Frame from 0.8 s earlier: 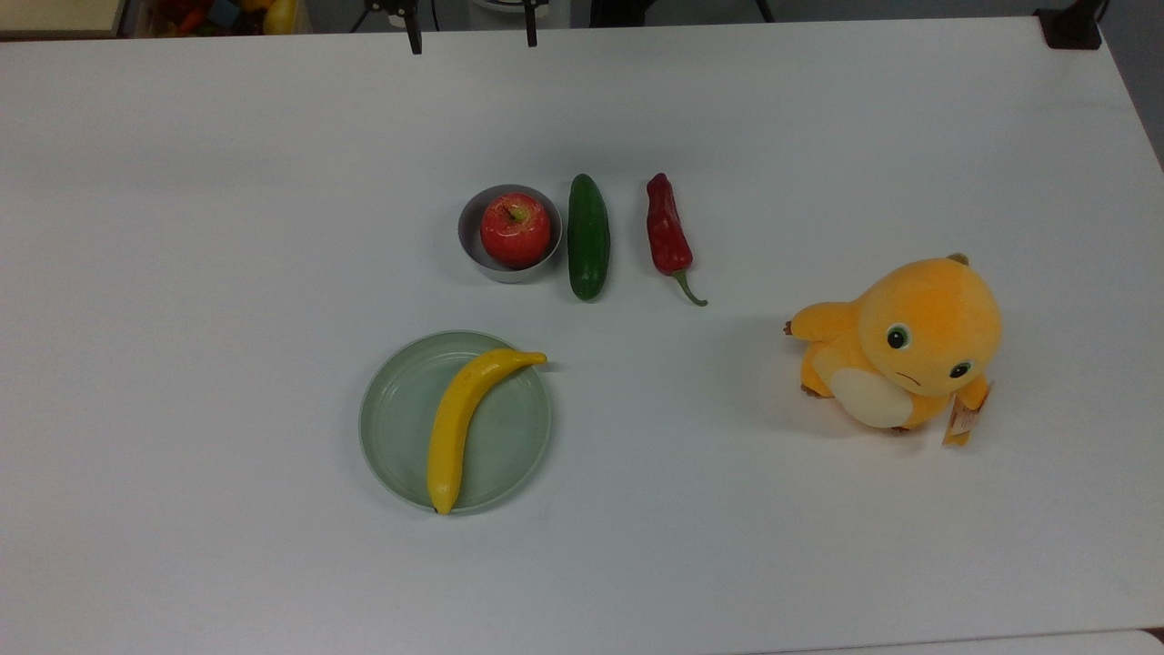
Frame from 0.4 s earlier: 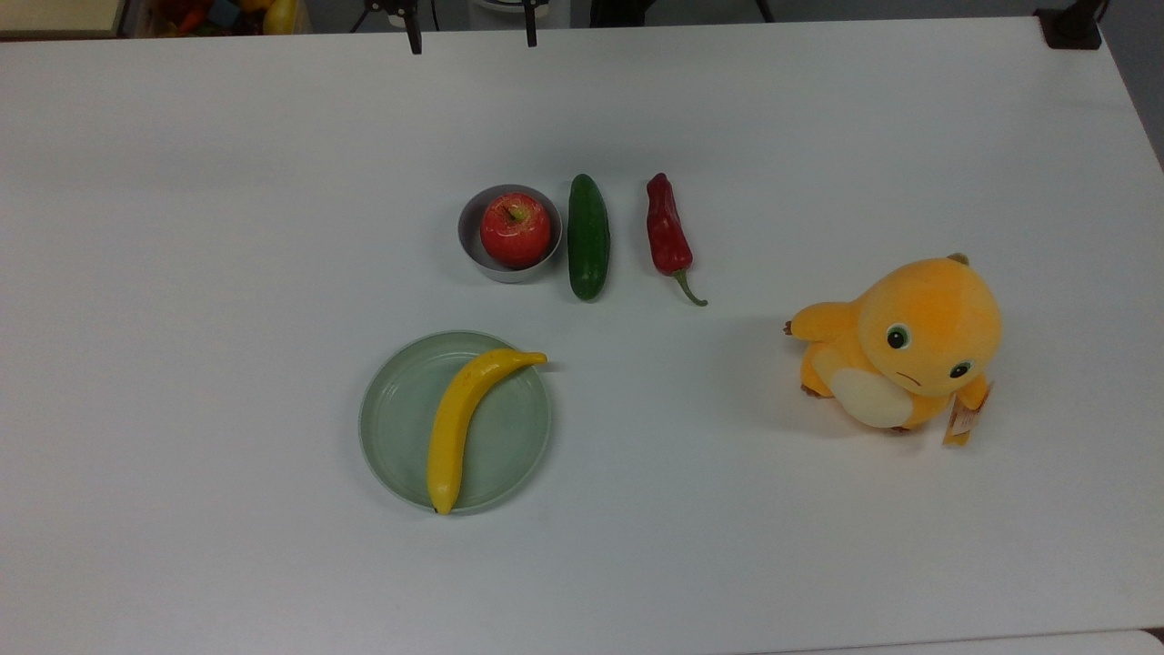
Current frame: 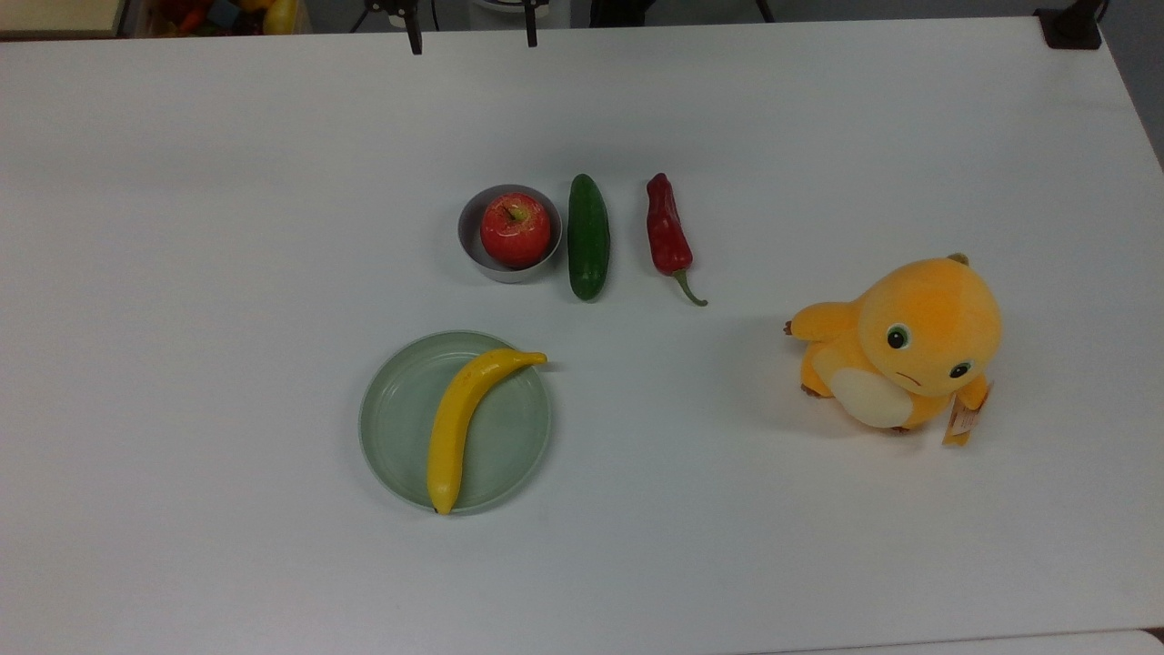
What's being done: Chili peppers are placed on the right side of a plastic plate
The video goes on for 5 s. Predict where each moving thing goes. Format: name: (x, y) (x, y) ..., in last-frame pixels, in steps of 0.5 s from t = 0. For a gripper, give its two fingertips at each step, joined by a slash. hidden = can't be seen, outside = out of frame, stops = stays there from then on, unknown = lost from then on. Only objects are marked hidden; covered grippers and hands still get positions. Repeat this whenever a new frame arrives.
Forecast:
black two-finger gripper: (416, 53)/(533, 45) (423, 61)/(536, 54) (497, 81)/(600, 64) (568, 90)/(658, 65) (605, 128)/(688, 101) (631, 168)/(709, 141) (642, 196)/(718, 170) (639, 216)/(715, 194) (634, 226)/(708, 205) (635, 226)/(701, 208) (651, 224)/(684, 212)

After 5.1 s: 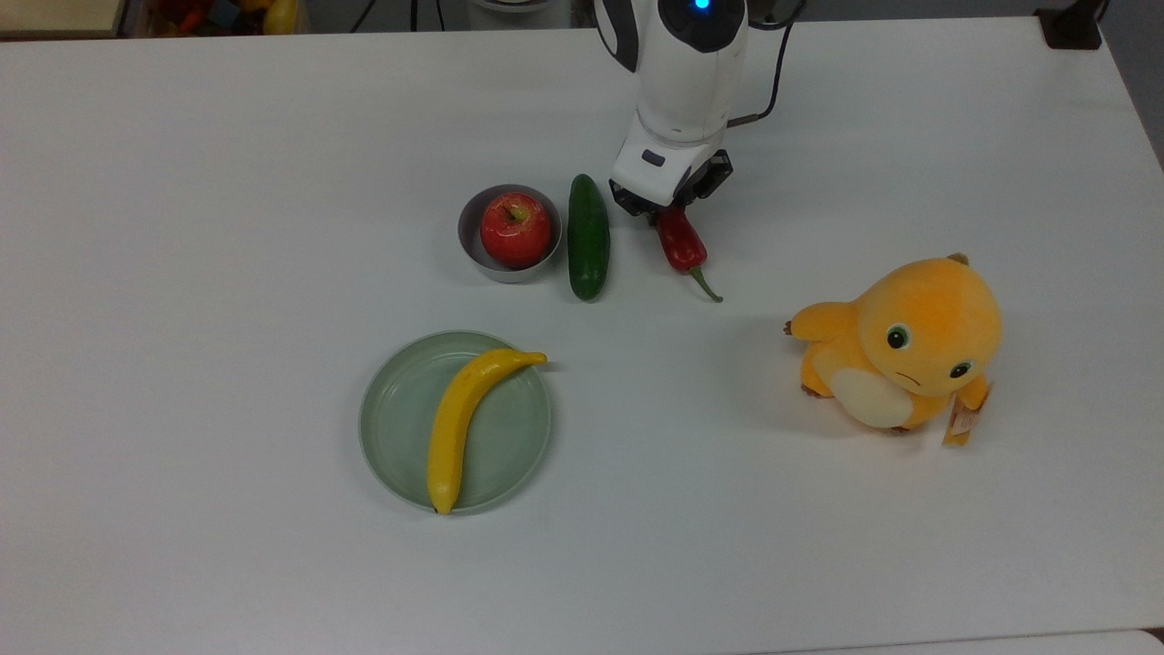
red chili pepper: (678, 235) (666, 228) (592, 224) (495, 235) (391, 285) (325, 374) (306, 424) (307, 436) (316, 437) stops
black two-finger gripper: (653, 224)/(682, 213) (639, 215)/(668, 204) (567, 191)/(603, 186) (471, 200)/(509, 195) (374, 250)/(414, 253) (314, 342)/(352, 349) (299, 393)/(333, 400) (285, 401)/(346, 407) (240, 396)/(336, 403) (197, 285)/(305, 297) (260, 125)/(375, 133)

